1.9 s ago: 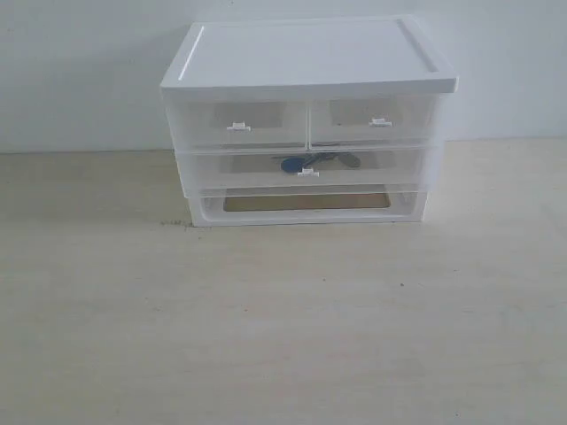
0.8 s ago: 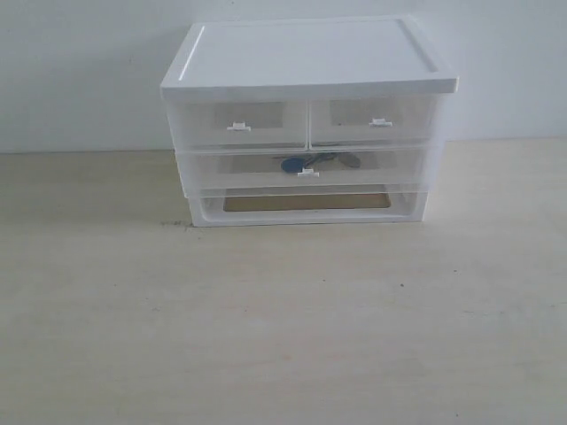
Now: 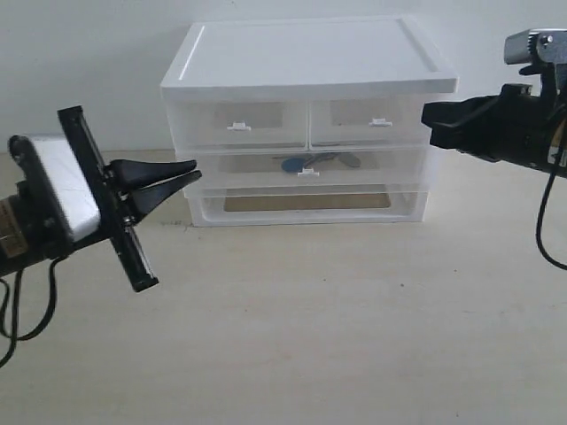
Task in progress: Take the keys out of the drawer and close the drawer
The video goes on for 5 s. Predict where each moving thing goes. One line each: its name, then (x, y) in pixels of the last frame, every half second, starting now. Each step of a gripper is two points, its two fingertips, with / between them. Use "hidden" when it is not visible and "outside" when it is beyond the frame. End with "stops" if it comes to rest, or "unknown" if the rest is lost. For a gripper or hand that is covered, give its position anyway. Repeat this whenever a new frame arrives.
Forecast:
bunch of keys with blue fob: (316, 162) (316, 162) (316, 162) (316, 162) (317, 168) (319, 175) (322, 189) (326, 204) (328, 211) stops
wide clear plastic drawer: (307, 166) (307, 166) (307, 166) (307, 166) (307, 172) (306, 178) (310, 191) (316, 206) (318, 212) stops
robot's left gripper: (192, 168)/(193, 172) (274, 162)/(278, 187) (302, 166)/(299, 187) (310, 162)/(306, 181) (312, 166)/(312, 170) (312, 187)/(312, 191) (327, 222)/(326, 226) (335, 223)/(333, 234) (352, 152)/(372, 205) (311, 117)/(339, 152) (317, 153)/(346, 175)

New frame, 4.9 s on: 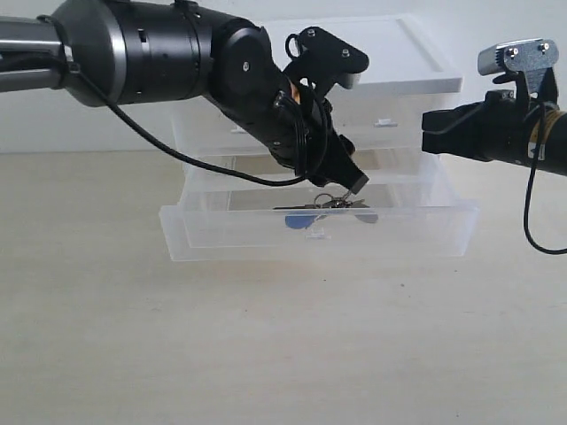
bunch of keys with blue fob: (328, 211) (328, 211) (327, 211) (324, 213) (334, 159) hidden hidden (327, 305) (327, 315) stops
wide clear plastic drawer: (318, 212) (318, 212) (318, 212) (318, 212) (318, 212) (318, 212) (318, 212) (318, 212) (317, 203) (313, 182) (311, 171)
robot's left gripper: (316, 153)/(345, 175) (323, 178)/(351, 199) (316, 187)/(343, 207) (322, 196)/(333, 206) (341, 111)/(355, 125) (378, 200)/(392, 223) (344, 264)/(353, 284) (336, 247)/(348, 277) (341, 248)/(344, 254) (320, 202)/(322, 206) (303, 168)/(305, 171)

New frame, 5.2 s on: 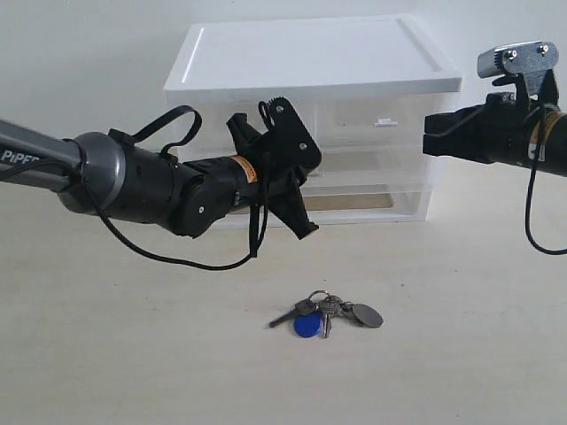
robot's left gripper: (302, 164)/(304, 167) (292, 162)/(294, 165) (201, 128)/(205, 131) outside outside outside outside outside outside outside outside
robot's right gripper: (427, 124)/(427, 124) (427, 127)/(427, 127) (453, 98)/(453, 98) (460, 72)/(460, 72) outside outside outside outside outside outside outside

